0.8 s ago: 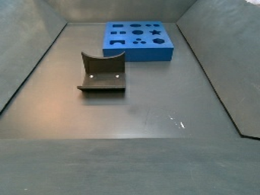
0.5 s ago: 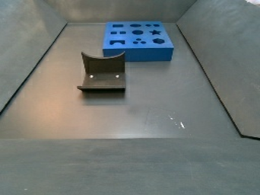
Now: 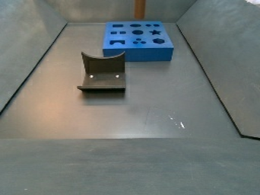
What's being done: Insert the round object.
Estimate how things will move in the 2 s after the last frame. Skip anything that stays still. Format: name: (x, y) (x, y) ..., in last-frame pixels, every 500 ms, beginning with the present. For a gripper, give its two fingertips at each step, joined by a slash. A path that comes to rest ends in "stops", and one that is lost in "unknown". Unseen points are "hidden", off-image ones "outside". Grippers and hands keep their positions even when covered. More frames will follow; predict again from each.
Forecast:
brown cylindrical peg: (140, 2) (141, 11) (141, 17) (136, 22) (136, 28)
robot gripper: outside (135, 5)/(149, 5) (134, 11)/(149, 11) (129, 16)/(144, 16) (130, 22)/(144, 22)

